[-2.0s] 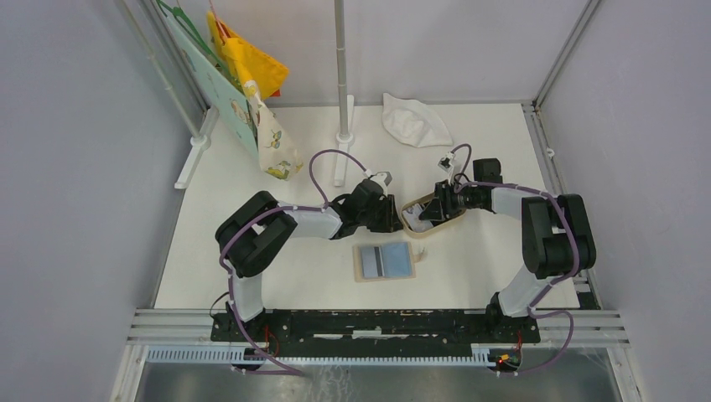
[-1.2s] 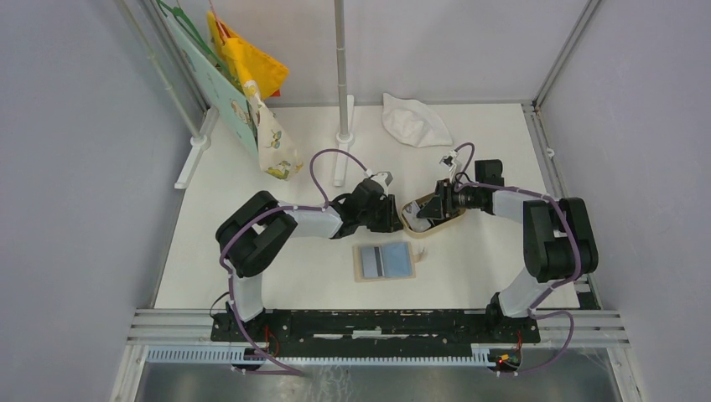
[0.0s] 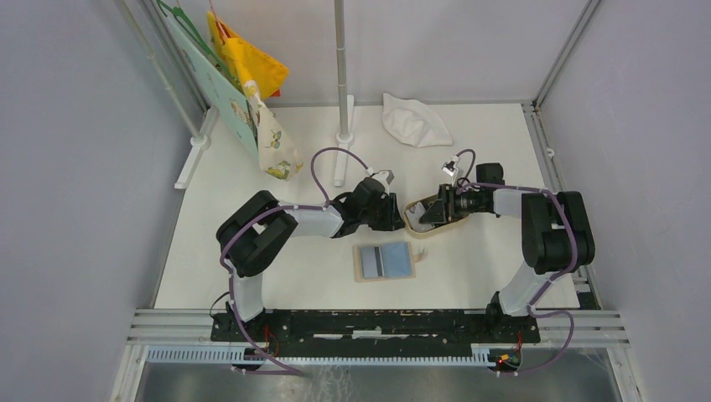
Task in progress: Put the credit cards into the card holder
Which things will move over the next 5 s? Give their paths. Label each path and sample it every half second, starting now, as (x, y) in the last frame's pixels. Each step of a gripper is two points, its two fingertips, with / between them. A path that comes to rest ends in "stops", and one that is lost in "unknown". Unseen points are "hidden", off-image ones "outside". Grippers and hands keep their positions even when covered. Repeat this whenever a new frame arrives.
black credit card: (434, 209) (434, 207) (436, 205) (444, 189) (428, 207) (412, 226) (407, 233) (405, 235) (394, 243) (394, 252) (390, 255)
robot's left gripper: (397, 225)/(404, 225) (397, 221)/(404, 222) (388, 219)/(396, 221) (366, 221)/(377, 228) (364, 226)/(376, 241) (393, 229)/(403, 247) (410, 229)/(412, 234) (407, 238)/(407, 238) (390, 248)/(390, 248) (391, 259)/(391, 259) (377, 253)/(385, 268)
robot's right gripper: (420, 220)/(424, 219) (427, 216)/(431, 216) (435, 213)/(435, 213) (448, 197)/(448, 197) (421, 214)/(421, 214) (413, 231)/(413, 231) (410, 235)/(410, 235) (410, 238)/(409, 235) (414, 255)/(406, 221) (401, 255)/(397, 243) (397, 246)/(397, 246)

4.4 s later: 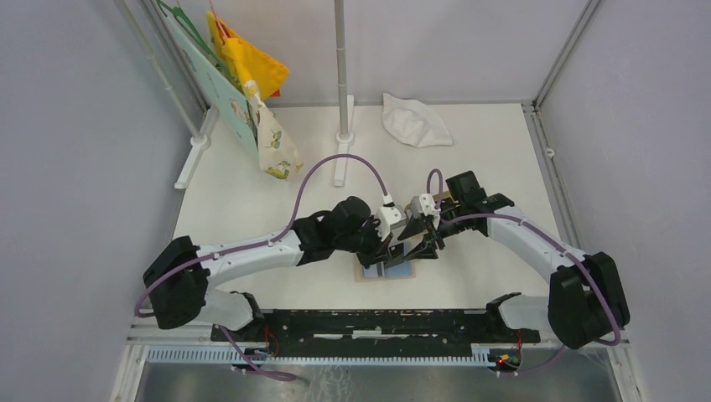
robot's left gripper: (391, 258)/(391, 258) (381, 254)/(387, 266) (374, 248)/(383, 262) (366, 252)/(366, 252) (365, 259)/(365, 259) (360, 258)/(360, 258) (359, 257)/(359, 257) (361, 257)/(361, 257) stops
robot's right gripper: (403, 257)/(397, 240) (397, 248)/(397, 248) (398, 240)/(398, 240) (404, 249)/(404, 249) (404, 250)/(404, 250) (401, 246)/(401, 246) (401, 249)/(401, 249) (401, 249)/(401, 249) (402, 251)/(402, 251) stops

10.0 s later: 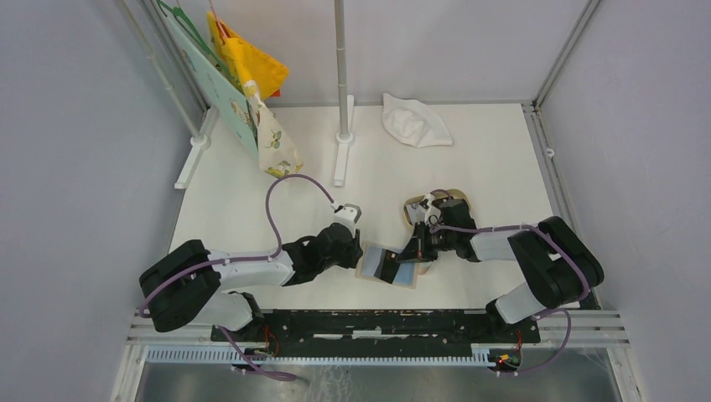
robot's left gripper: (357, 250)/(361, 251) (358, 252)/(361, 253) (359, 254)/(363, 255) (362, 254)/(366, 256) (363, 255)/(367, 257) (375, 260)/(379, 261) (411, 270)/(411, 270) (402, 266)/(402, 266) (390, 262)/(397, 264) (382, 258)/(394, 262) (382, 253)/(396, 258)
robot's right gripper: (397, 259)/(397, 259) (397, 259)/(397, 259) (397, 260)/(397, 260) (394, 259)/(394, 259) (391, 256)/(393, 256) (387, 255)/(391, 255) (387, 255)/(391, 255) (387, 255)/(391, 255) (387, 254)/(391, 254) (392, 248)/(398, 247) (397, 245)/(404, 243)

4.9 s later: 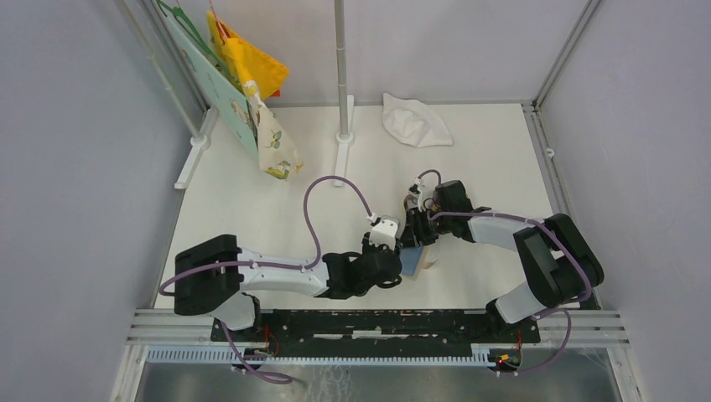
black credit card: hidden hidden (384, 248) (380, 251) (376, 256) stops
robot's left gripper: (383, 253)/(397, 258) (364, 241)/(370, 242) (355, 238)/(359, 238) (360, 242)/(363, 242) (356, 248)/(359, 248) (351, 246)/(353, 247) (356, 253)/(356, 253) (356, 252)/(357, 253) (348, 238)/(357, 240) (344, 233)/(362, 242) (349, 242)/(364, 251)
robot's right gripper: (397, 245)/(404, 243) (396, 239)/(398, 237) (398, 238)/(398, 237) (398, 239)/(398, 239) (390, 243)/(390, 241) (389, 254)/(389, 252) (385, 255)/(385, 252) (383, 255)/(383, 252) (404, 218)/(405, 207) (412, 200)/(425, 174) (422, 206)/(438, 194)

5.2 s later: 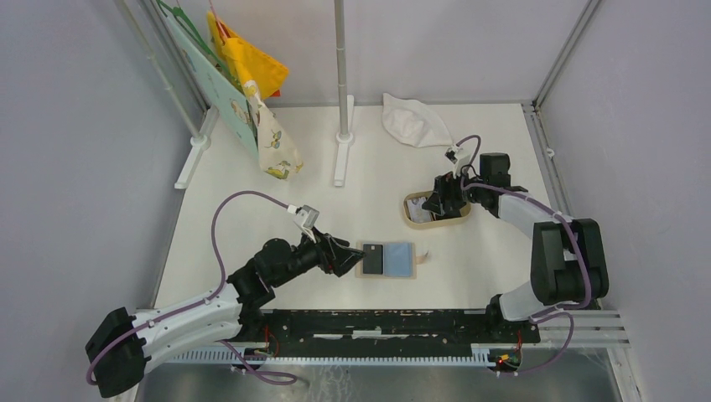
robot's left gripper: (350, 243)/(365, 252) (350, 242)/(365, 252) (351, 243)/(365, 252) (351, 244)/(366, 252) (353, 245)/(368, 253) (356, 247)/(370, 255) (357, 248)/(371, 255) (379, 224)/(385, 224) (388, 225)/(392, 225) stops
robot's right gripper: (423, 205)/(438, 196) (423, 205)/(437, 196) (422, 206)/(436, 198) (422, 209)/(435, 202) (419, 211)/(429, 207) (416, 212)/(421, 211) (417, 211)/(424, 210) (414, 213)/(422, 211) (410, 212)/(416, 211) (407, 211)/(411, 210) (405, 219)/(410, 218)

